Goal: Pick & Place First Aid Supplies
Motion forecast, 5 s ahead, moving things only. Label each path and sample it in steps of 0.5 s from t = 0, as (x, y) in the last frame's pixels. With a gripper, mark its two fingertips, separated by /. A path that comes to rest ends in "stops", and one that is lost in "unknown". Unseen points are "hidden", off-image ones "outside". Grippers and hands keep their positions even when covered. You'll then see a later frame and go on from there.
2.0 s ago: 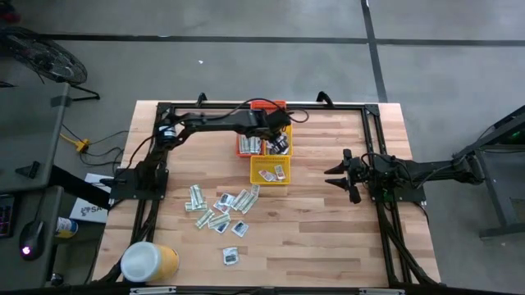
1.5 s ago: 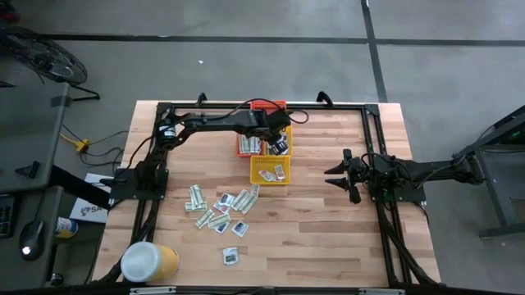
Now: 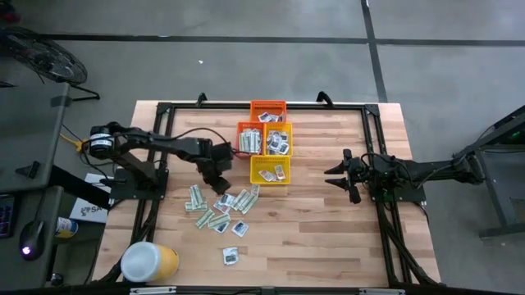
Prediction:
white square packet: (227, 200) (227, 200) (227, 200) (227, 200) (227, 200) (229, 197) (237, 180) (251, 158) (265, 143) (279, 141) (277, 141)
robot's left gripper: (220, 189)/(225, 194) (219, 192)/(224, 197) (224, 196)/(229, 200) (221, 197)/(226, 202) (222, 197)/(223, 199) (225, 196)/(226, 196) (235, 176)/(235, 176) (248, 148)/(248, 148) (265, 137)/(265, 137) (275, 136)/(275, 136) (273, 138)/(277, 139)

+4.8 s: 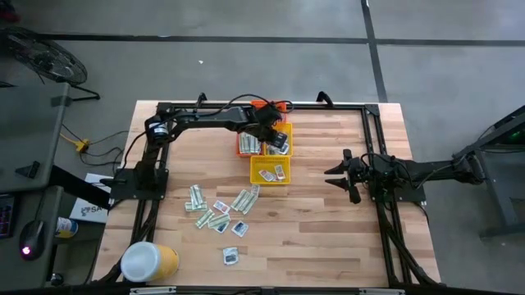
robot's left gripper: (275, 138)/(276, 139) (271, 134)/(277, 137) (261, 127)/(267, 131) (233, 145)/(239, 150) (222, 183)/(227, 186) (207, 186)/(212, 191) (190, 179)/(196, 185) (191, 180)/(196, 186) (195, 182)/(200, 188) stops

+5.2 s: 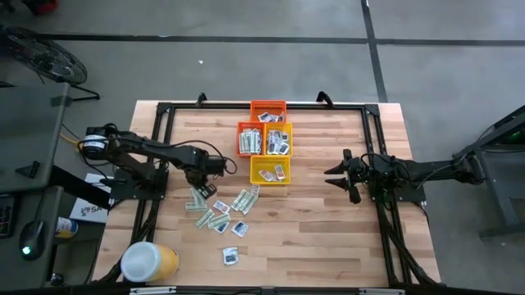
wrapped bandage strip: (197, 195) (208, 184) (221, 170) (235, 157) (248, 144) stops
robot's left gripper: (200, 184)/(200, 184) (207, 176)/(207, 176) (221, 156)/(221, 156) (237, 138)/(237, 138) (247, 133)/(247, 133) (248, 132)/(248, 134) (239, 128)/(240, 135) (219, 147)/(220, 153) (200, 174)/(202, 180) (191, 186)/(194, 195) (195, 183)/(198, 192)

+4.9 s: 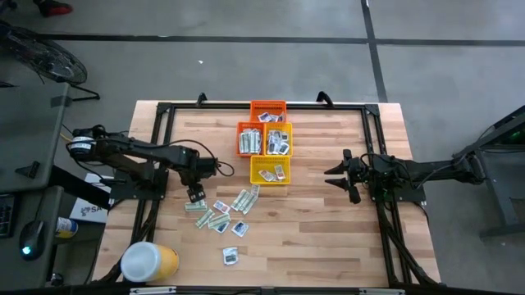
wrapped bandage strip: (198, 196) (198, 196) (202, 193) (212, 187) (225, 171) (240, 147) (245, 143) stops
robot's left gripper: (194, 183)/(198, 192) (194, 185)/(196, 190) (196, 186)/(196, 186) (210, 178)/(210, 178) (221, 162)/(221, 162) (236, 139)/(236, 139) (245, 133)/(245, 133) (246, 134)/(246, 134) (248, 134)/(248, 134) (248, 133)/(248, 138) (242, 125)/(242, 133)

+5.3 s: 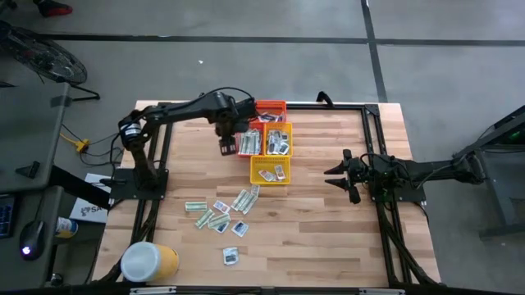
wrapped bandage strip: (196, 206) (196, 206) (196, 206) (196, 206) (196, 206) (196, 206) (196, 206) (196, 207) (209, 187) (224, 162) (235, 137)
robot's left gripper: (227, 134)/(228, 142) (204, 155)/(209, 162) (187, 176)/(195, 180) (182, 193)/(191, 194) (181, 206)/(190, 205) (185, 206)/(193, 205) (185, 208)/(193, 207) (187, 209)/(190, 208) (203, 201)/(203, 201) (227, 164)/(227, 165) (230, 129)/(230, 129)

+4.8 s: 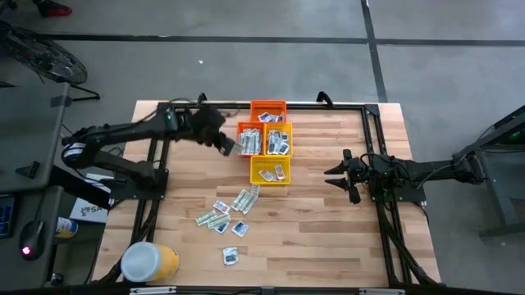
wrapped bandage strip: (234, 147) (241, 131) (245, 134) (247, 138) (247, 140) (248, 143) (248, 143) (248, 143) hidden (248, 143) (248, 143)
robot's left gripper: (229, 140)/(229, 140) (239, 123)/(239, 123) (247, 125)/(247, 125) (248, 131)/(248, 131) (246, 133)/(246, 133) (248, 135)/(247, 138) (242, 125)/(242, 131) (245, 131)/(245, 138) (238, 156)/(238, 162) (245, 180)/(242, 187) (245, 188)/(242, 194)

